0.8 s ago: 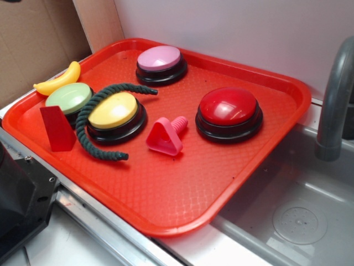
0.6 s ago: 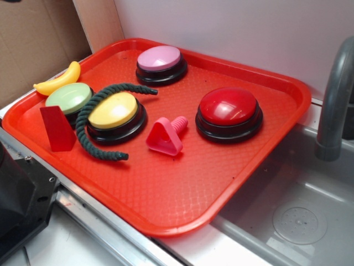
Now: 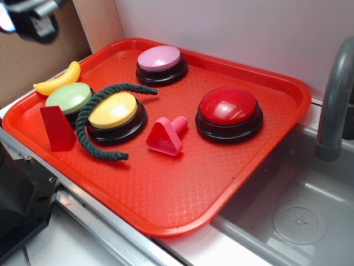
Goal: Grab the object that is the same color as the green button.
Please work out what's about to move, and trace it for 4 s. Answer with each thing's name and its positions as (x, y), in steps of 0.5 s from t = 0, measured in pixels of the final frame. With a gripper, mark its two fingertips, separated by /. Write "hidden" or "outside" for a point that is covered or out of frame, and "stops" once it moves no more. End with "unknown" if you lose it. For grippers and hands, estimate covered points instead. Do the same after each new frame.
dark green rope: (88, 109) (88, 109) (88, 109) (88, 109) (88, 109) (90, 107) (91, 105) (92, 103) (99, 61)
red block: (58, 129) (58, 129) (58, 129) (58, 129) (59, 126) (60, 124) (61, 123) stops
robot's right gripper: (18, 30)/(47, 36) (46, 77)/(85, 79) (50, 110)/(93, 105) (65, 129)/(107, 125) (73, 142)/(114, 140) (78, 145)/(117, 145) (87, 145)/(110, 145) (92, 130)/(106, 133) (90, 84)/(103, 86)

